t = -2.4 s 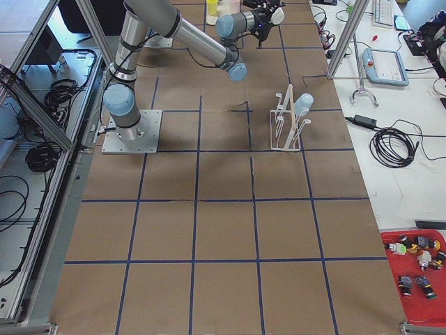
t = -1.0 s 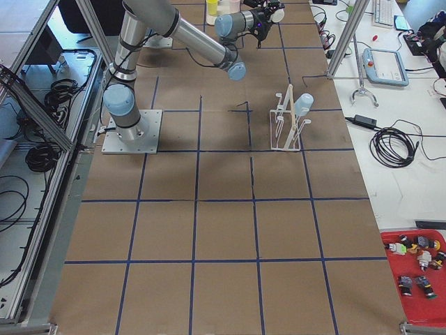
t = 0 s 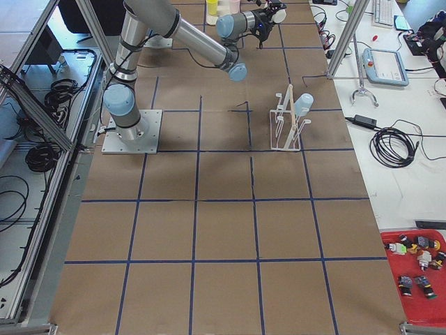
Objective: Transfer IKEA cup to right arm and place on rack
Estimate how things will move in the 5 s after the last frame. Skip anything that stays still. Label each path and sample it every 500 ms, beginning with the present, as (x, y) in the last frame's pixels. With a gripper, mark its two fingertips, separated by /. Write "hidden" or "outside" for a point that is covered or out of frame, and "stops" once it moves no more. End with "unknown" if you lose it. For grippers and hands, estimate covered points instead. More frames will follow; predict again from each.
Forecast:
white cup: (277, 15) (287, 22) (293, 40) (299, 61) (304, 81) (310, 93) (316, 105) (318, 113) (314, 115) (311, 117) (308, 120)
robot's left gripper: (269, 2)/(261, 5) outside outside outside outside outside outside outside outside outside outside
robot's right gripper: (285, 8)/(280, 21) (295, 14)/(290, 28) (304, 24)/(303, 40) (307, 48)/(308, 63) (311, 75)/(313, 89) (321, 100)/(324, 112) (327, 103)/(332, 115) (325, 103)/(330, 114) (321, 104)/(326, 115) (317, 109)/(321, 120) (316, 110)/(319, 121)

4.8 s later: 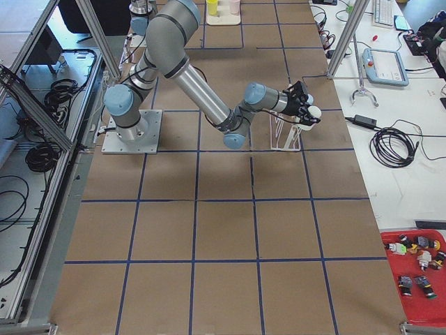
white cup: (309, 118) (307, 121) (305, 125) stops
robot's right gripper: (316, 110)/(320, 121) (314, 109)/(319, 123) (315, 106)/(320, 122) (317, 96)/(322, 112) (310, 84)/(315, 101) (294, 76)/(298, 93) (274, 65)/(277, 81) (254, 47)/(256, 63) (243, 51)/(244, 65) stops

